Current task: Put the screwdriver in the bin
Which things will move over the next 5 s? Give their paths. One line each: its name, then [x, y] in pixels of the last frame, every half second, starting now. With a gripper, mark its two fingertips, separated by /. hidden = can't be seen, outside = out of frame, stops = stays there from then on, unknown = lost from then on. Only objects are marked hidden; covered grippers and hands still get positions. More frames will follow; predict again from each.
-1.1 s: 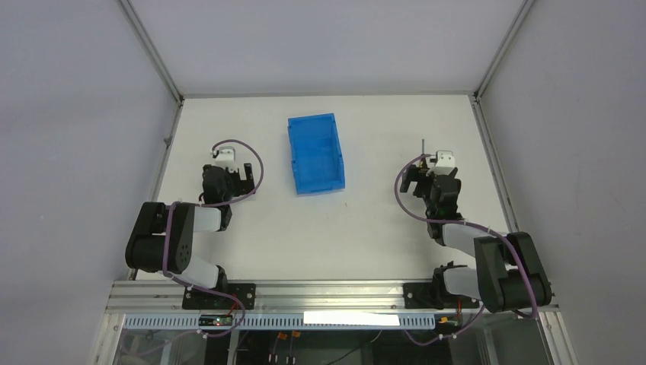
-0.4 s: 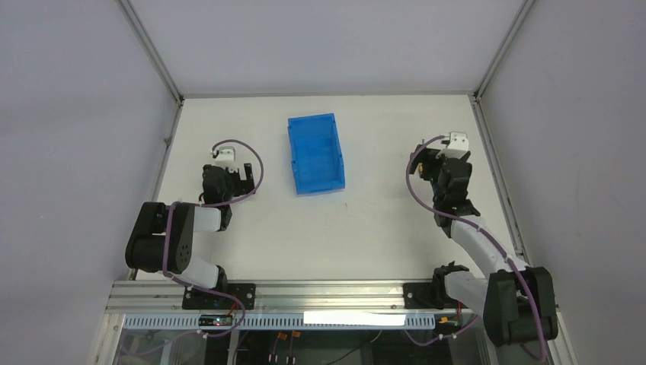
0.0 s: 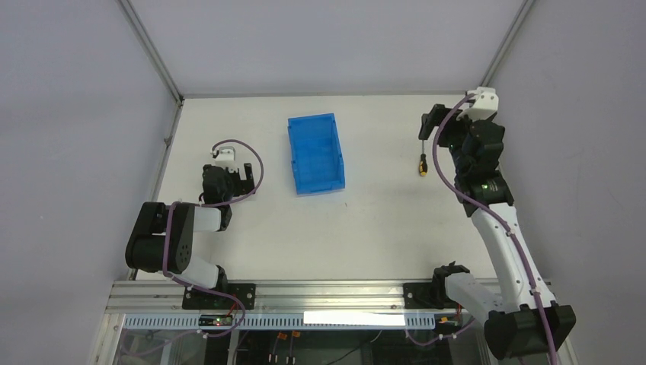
black and yellow screwdriver: [423, 158] [423, 158] [423, 158] [423, 158] [423, 158] [423, 158] [424, 159] [429, 150] [445, 107] [415, 96] [359, 105]
right gripper: [422, 138]/[440, 145] [444, 109]/[464, 116] [444, 104]/[465, 109] [432, 100]/[452, 103] [426, 117]/[442, 120] [418, 148]/[431, 151] [419, 162]/[429, 164] [426, 155]/[432, 156] [441, 115]/[448, 117] [413, 105]/[420, 105] [358, 116]/[366, 114]

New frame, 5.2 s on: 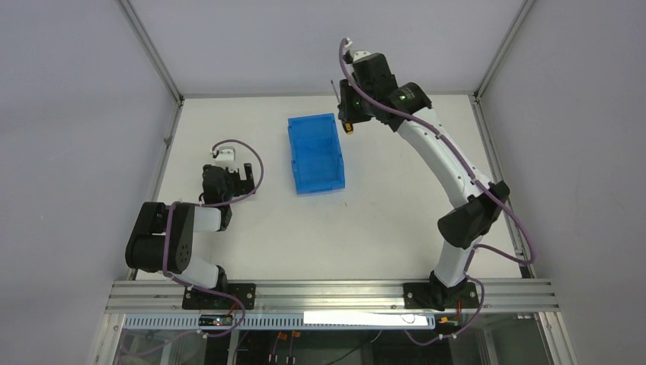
black and yellow screwdriver: [341, 108] [317, 124] [317, 144] [317, 152] [314, 154] stops
right gripper: [341, 119]/[348, 117] [318, 133]/[325, 131] [317, 150]/[324, 148] [316, 158]/[323, 156] [310, 162]/[321, 158] [305, 158]/[319, 154] [293, 140]/[309, 136] [293, 120]/[311, 116] [307, 108]/[326, 104] [367, 90]/[387, 89] [433, 77]/[453, 80]

